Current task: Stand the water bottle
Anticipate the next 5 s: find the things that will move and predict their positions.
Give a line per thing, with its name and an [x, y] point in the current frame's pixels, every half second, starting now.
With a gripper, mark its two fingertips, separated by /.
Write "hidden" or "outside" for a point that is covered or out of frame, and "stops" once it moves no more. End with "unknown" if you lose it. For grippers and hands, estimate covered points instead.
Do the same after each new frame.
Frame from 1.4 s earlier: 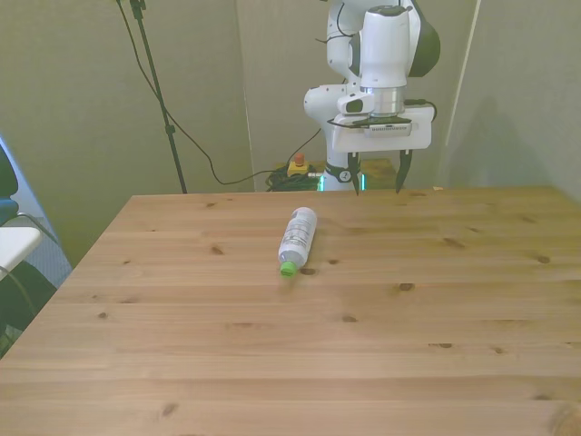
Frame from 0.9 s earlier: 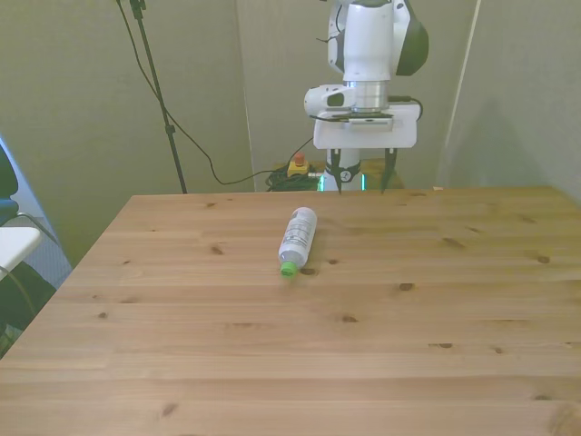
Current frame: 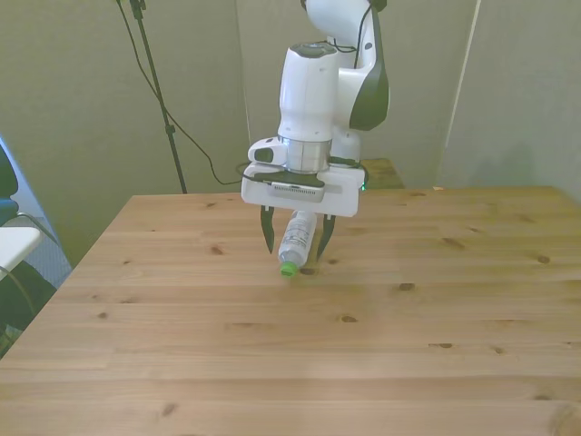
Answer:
white bottle with green cap: [298, 240] [298, 240] [298, 240] [300, 241] [317, 224] [338, 201] [346, 194] [323, 204] [298, 239] [288, 266] [286, 278]
gripper: [273, 249]/[315, 255] [274, 266]/[314, 273] [275, 271]/[314, 278] [282, 270]/[308, 275] [286, 269]/[300, 272] [324, 230]/[337, 232] [338, 186]/[352, 189] [301, 193]/[313, 198] [269, 188]/[280, 195] [269, 223]/[280, 232] [268, 244]/[278, 254]

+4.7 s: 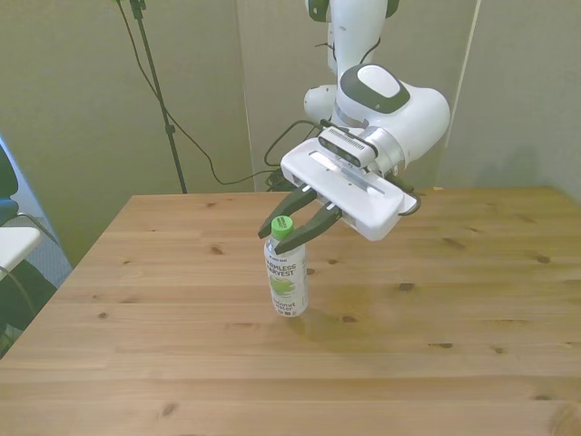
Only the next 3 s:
white bottle with green cap: [286, 271] [286, 282] [292, 276] stops
gripper: [269, 235]/[279, 244] [268, 251]/[277, 261] [268, 253]/[278, 264] [262, 247]/[288, 275] [279, 221]/[313, 250] [333, 181]/[373, 197] [332, 152]/[372, 159]

